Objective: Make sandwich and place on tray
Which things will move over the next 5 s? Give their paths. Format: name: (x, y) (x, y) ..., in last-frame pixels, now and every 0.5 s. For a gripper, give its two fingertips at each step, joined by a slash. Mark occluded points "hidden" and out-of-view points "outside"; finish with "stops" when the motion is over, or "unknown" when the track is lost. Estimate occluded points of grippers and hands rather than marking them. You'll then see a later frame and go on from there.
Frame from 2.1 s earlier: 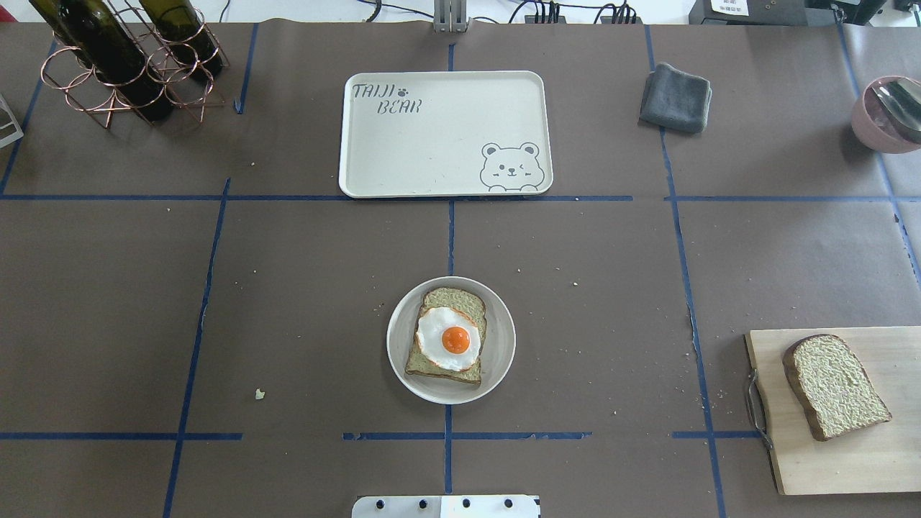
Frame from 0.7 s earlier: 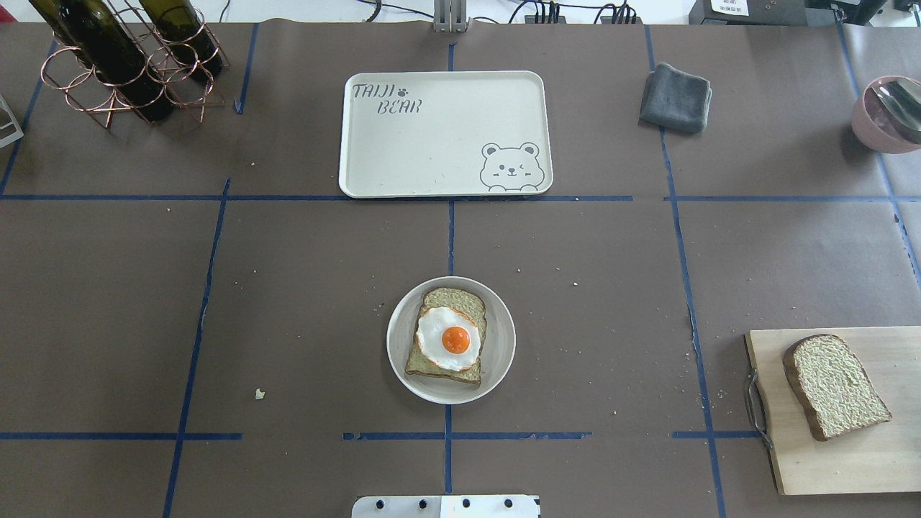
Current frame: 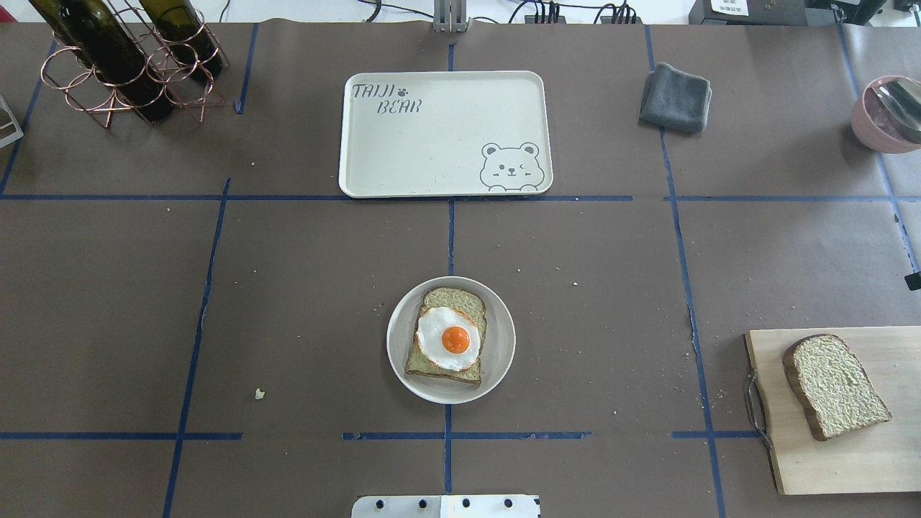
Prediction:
plain bread slice: (836, 386) (836, 386) (836, 386) (836, 386) (836, 386) (813, 376) (736, 346) (660, 316) (586, 297) (523, 310) (460, 322)
robot's right gripper: (910, 283)/outside (870, 328)/(912, 324) (847, 354)/(884, 349) (847, 366)/(878, 361) (843, 368)/(862, 366) (848, 368)/(852, 368) (839, 370)/(842, 370) (756, 325)/(758, 325) (592, 280)/(594, 281) (493, 292)/(495, 292) (478, 311)/(481, 311)

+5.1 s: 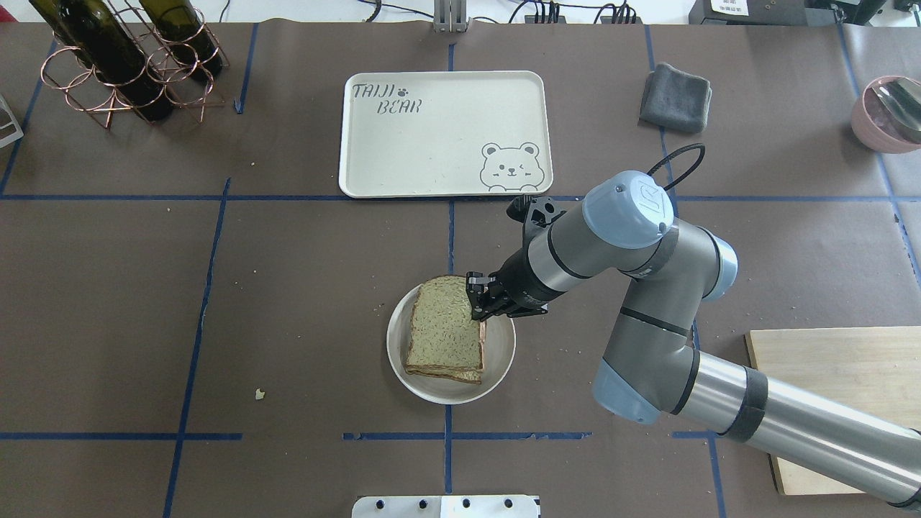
robot's left gripper: outside outside outside (118, 214)/(155, 215) (316, 294)/(354, 295) (360, 324)/(391, 327) (372, 323)/(395, 324) (381, 325)/(399, 325) (387, 332)/(401, 331) (391, 334)/(403, 334) (397, 338)/(407, 338)
robot's right gripper: (477, 313)/(480, 314) (478, 316)/(482, 317) (476, 298)/(521, 312) (566, 232)/(614, 255) (669, 221)/(716, 235) (698, 227)/(745, 238) (703, 230)/(749, 241) (705, 232)/(752, 243) stops

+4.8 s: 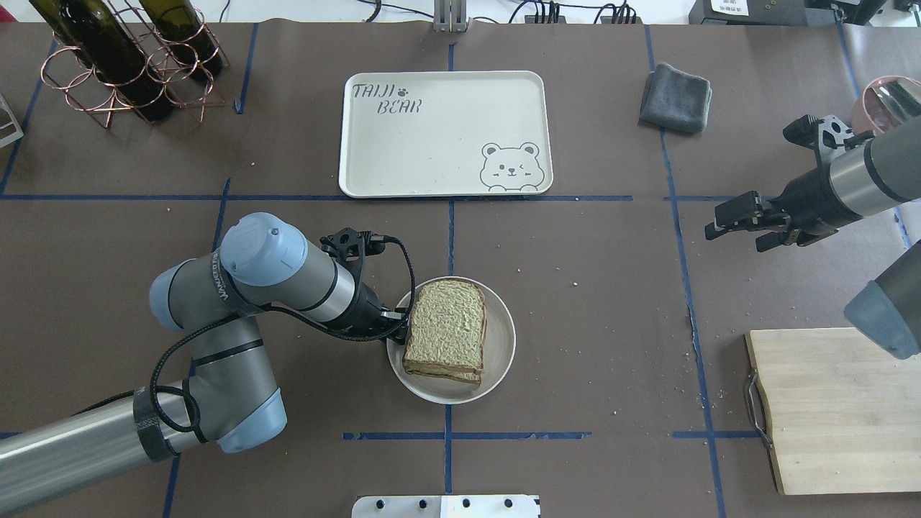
plain bread slice: (446, 327) (461, 315) (474, 272) (486, 183) (459, 124) (452, 118) stops
round white plate: (450, 340) (465, 330) (480, 286) (490, 196) (464, 136) (455, 130) stops
bread slice with egg topping: (448, 337) (462, 327) (477, 286) (489, 199) (462, 139) (455, 132) stops
fried egg: hidden hidden (479, 285) (490, 196) (464, 136) (456, 130) stops
robot's left gripper: (395, 337)/(406, 337) (409, 336)/(412, 336) (424, 310)/(426, 309) (445, 227)/(447, 226) (425, 168)/(426, 166) (420, 161)/(422, 159) (411, 165)/(424, 154) (357, 170)/(371, 161) (194, 183)/(211, 181) outside outside
robot's right gripper: (708, 235)/(755, 245) (709, 236)/(757, 247) (714, 238)/(761, 249) (724, 241)/(771, 252) (732, 242)/(780, 254) (735, 243)/(783, 254) (736, 243)/(783, 254) (753, 232)/(802, 245) (829, 214)/(879, 221) outside outside

